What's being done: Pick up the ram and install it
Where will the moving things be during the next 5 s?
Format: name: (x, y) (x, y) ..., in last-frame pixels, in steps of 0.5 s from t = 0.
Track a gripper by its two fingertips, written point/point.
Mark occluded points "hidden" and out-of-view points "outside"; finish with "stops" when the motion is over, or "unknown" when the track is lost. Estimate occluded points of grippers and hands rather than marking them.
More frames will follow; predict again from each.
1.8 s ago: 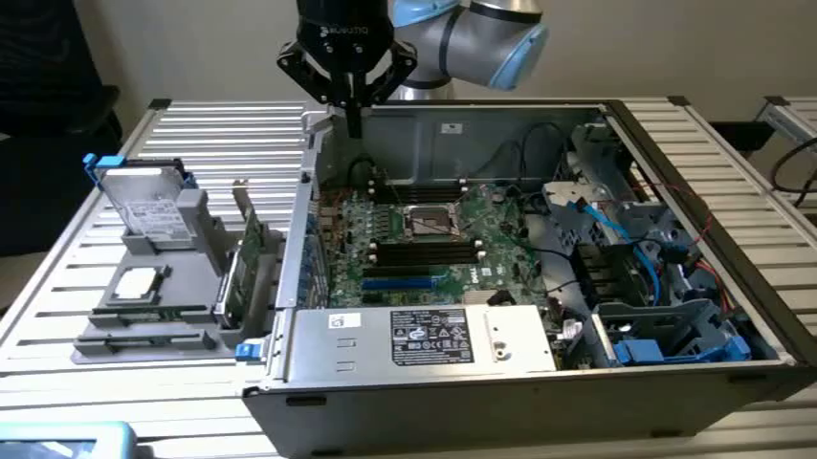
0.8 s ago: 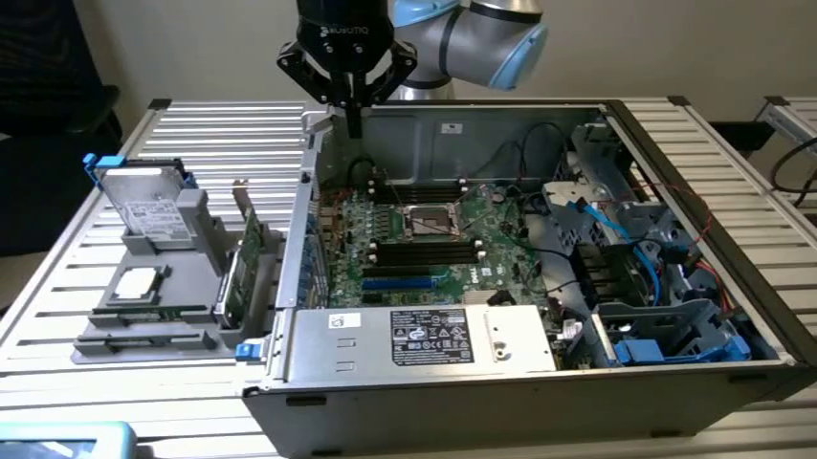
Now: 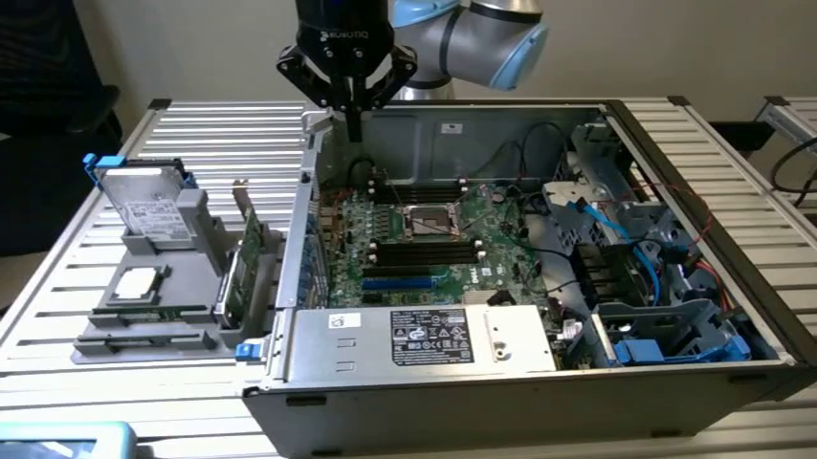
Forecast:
gripper: (356, 140)/(356, 140) (355, 150)/(354, 150) (351, 157)/(350, 157) (338, 160)/(337, 160) (324, 162)/(324, 162) (308, 165)/(308, 165) (291, 168)/(291, 168) (277, 174)/(277, 174) (265, 180)/(264, 180) (251, 185)/(251, 185) (240, 191)/(239, 191)

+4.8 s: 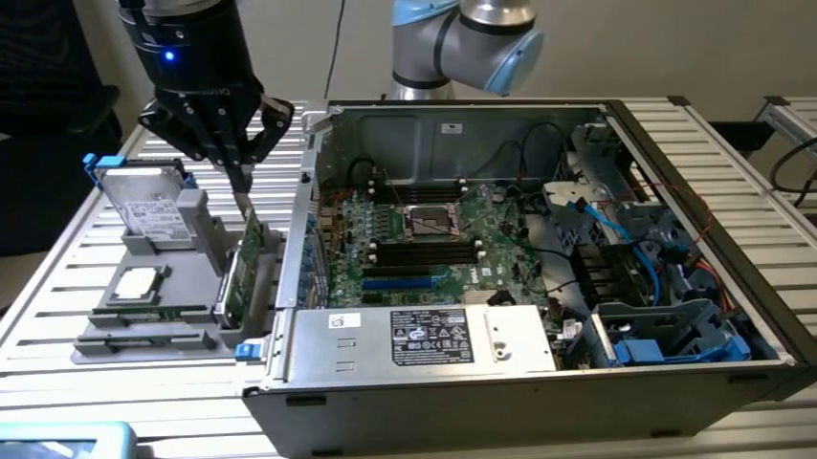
gripper: (245, 189)/(244, 188) (232, 194)/(232, 194) (222, 202)/(221, 202) (205, 209)/(205, 209) (184, 214)/(184, 214) (160, 222)/(159, 222) (146, 225)/(146, 225) (136, 226)/(135, 226) (130, 226)/(129, 226) (125, 226)/(124, 226) (121, 226)/(121, 226)

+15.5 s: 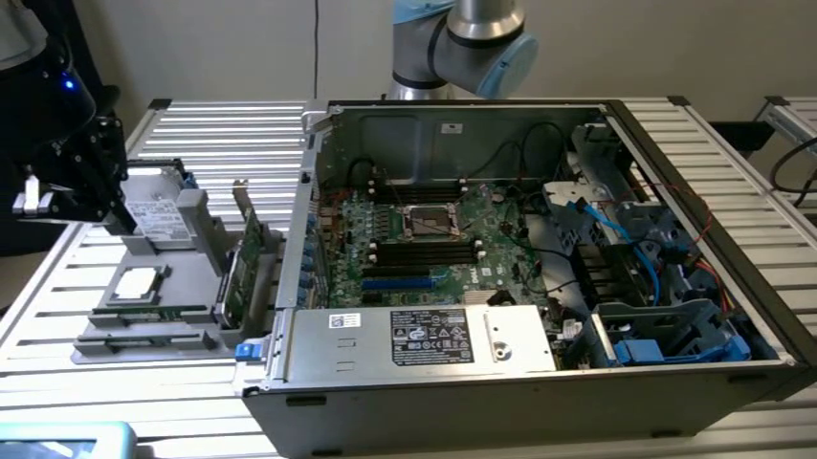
gripper: (125, 231)/(125, 232) (127, 228)/(123, 235) (130, 221)/(118, 242) (121, 223)/(106, 248) (117, 238)/(103, 264) (120, 247)/(106, 273) (122, 256)/(109, 283) (127, 262)/(113, 289) (130, 269)/(116, 296) (132, 276)/(119, 303) (134, 286)/(121, 314)

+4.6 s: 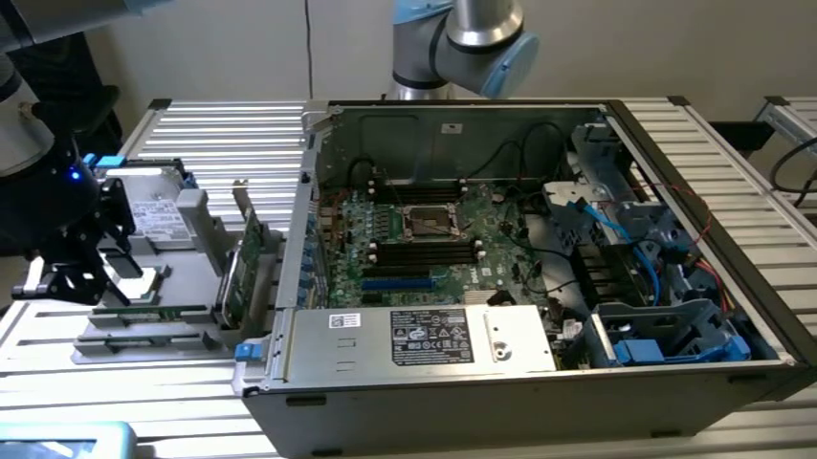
gripper: (133, 279)/(120, 306) (135, 287)/(122, 315) (138, 292)/(125, 320) (139, 296)/(126, 324) (142, 301)/(130, 328) (145, 306)/(134, 333) (149, 310)/(138, 337) (152, 315)/(141, 341) (155, 319)/(145, 345) (158, 323)/(148, 349) (160, 326)/(150, 352)

